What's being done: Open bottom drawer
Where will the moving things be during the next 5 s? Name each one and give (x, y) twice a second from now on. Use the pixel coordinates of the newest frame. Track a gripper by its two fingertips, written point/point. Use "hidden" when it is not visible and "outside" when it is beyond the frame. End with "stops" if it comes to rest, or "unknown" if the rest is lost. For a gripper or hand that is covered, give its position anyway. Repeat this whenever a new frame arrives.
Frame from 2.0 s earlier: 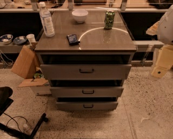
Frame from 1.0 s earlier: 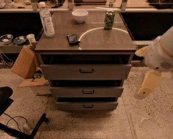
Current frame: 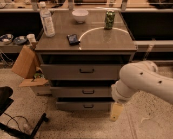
robot gripper with yellow fingers: (112, 86)/(112, 121) (108, 91)/(109, 122) (105, 92)/(106, 122) (102, 95)/(102, 121) (98, 98)/(99, 121) (99, 99)/(100, 121) (100, 100)/(101, 121) (103, 104)/(105, 124) (104, 104)/(106, 123) (104, 101)/(105, 120) (103, 99)/(104, 117)

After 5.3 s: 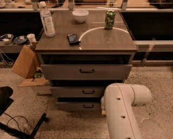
gray drawer with black handle: (87, 103) (87, 105) (87, 107) (87, 107) (87, 107) (87, 107) (87, 108) (87, 109) (87, 110) (87, 111) (87, 112)
robot gripper with yellow fingers: (103, 98)/(104, 115) (104, 100)/(105, 117) (105, 102)/(107, 119) (105, 102)/(107, 119) (105, 102)/(107, 119) (106, 102)/(107, 120) (106, 104)/(108, 122) (107, 107)/(109, 125) (108, 110)/(109, 128) (108, 112)/(110, 130) (109, 114)/(111, 132)

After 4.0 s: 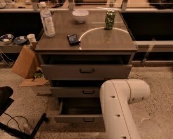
gray drawer with black handle: (87, 110) (87, 111) (87, 112) (87, 113) (87, 113) (87, 113) (87, 113) (87, 114) (87, 115) stops
robot gripper with yellow fingers: (108, 110)/(109, 128) (108, 112)/(110, 130) (109, 114)/(111, 132) (110, 116)/(112, 133) (110, 116)/(112, 133) (110, 116)/(112, 133) (112, 118)/(115, 136) (115, 121)/(119, 138) (118, 123)/(122, 138) (119, 124)/(123, 138) (117, 124)/(121, 138)

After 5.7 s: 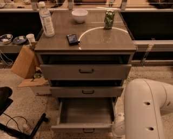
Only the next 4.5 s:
gray drawer with black handle: (87, 115) (87, 115) (87, 115) (87, 116) (87, 118) (87, 120) stops
robot gripper with yellow fingers: (113, 123)/(116, 138) (112, 123)/(115, 138) (111, 124)/(115, 138) (111, 126)/(115, 138) (112, 129)/(116, 138) (114, 134)/(118, 138) (116, 137)/(121, 138) (124, 138)/(130, 138) (127, 138)/(132, 138) outside

